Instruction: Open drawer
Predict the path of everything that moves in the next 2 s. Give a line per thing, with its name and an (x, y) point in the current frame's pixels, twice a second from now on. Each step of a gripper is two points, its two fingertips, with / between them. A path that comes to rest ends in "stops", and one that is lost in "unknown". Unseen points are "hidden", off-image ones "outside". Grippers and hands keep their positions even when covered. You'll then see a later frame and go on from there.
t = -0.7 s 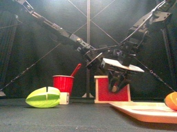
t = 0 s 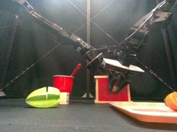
red wooden drawer: (113, 90) (114, 90) (116, 90) (117, 90) (117, 90)
right gripper: (111, 91)/(117, 92) (112, 91)/(118, 92) (113, 91)/(119, 93) (114, 91)/(121, 93) (115, 91)/(122, 93)

